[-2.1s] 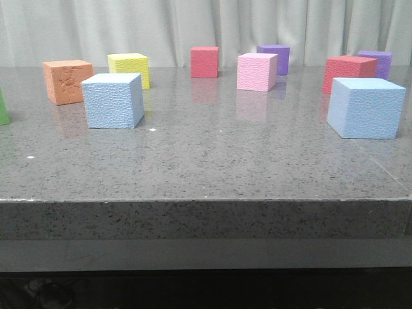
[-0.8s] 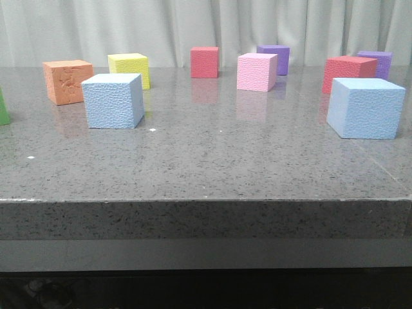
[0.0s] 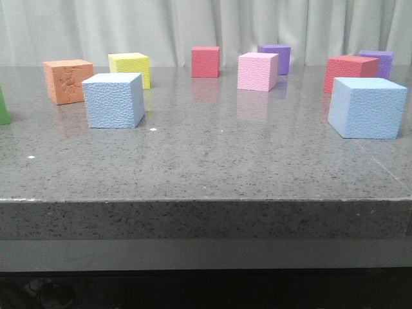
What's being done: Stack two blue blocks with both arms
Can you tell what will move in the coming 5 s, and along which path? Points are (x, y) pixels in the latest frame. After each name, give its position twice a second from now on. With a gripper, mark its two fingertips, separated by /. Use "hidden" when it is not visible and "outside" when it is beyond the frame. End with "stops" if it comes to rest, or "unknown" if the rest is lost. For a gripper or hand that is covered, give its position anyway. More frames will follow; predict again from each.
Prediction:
light blue foam block: (366, 108) (366, 108) (366, 108) (366, 108) (366, 106) (350, 89) (278, 62) (242, 90) (234, 100) (232, 102) (232, 104)
robot's right gripper: outside outside (389, 12)/outside (337, 60)/(393, 66) (326, 96)/(378, 102) (328, 77)/(367, 80) (249, 53)/(264, 47) (218, 97)/(219, 83) (212, 101)/(214, 82) outside outside

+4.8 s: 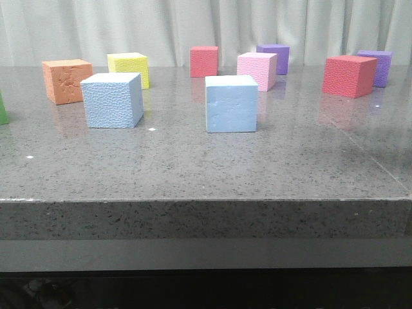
light blue foam block: (113, 100) (113, 100) (113, 100) (113, 100) (113, 100) (114, 100) (130, 40) (184, 22) (221, 27) (234, 47) (235, 56)
robot's left gripper: outside outside outside (60, 12)/(111, 11) (87, 74)/(134, 76) (99, 94)/(132, 95) (124, 29)/(150, 34) outside (227, 14)/(236, 24) (232, 33)/(237, 44) (235, 34)/(242, 50)
robot's right gripper: outside (401, 5)/outside outside stops

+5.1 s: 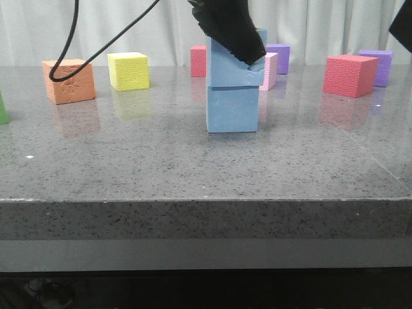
robot's left gripper: (235, 33)/(242, 50) outside outside outside outside outside outside outside outside outside outside

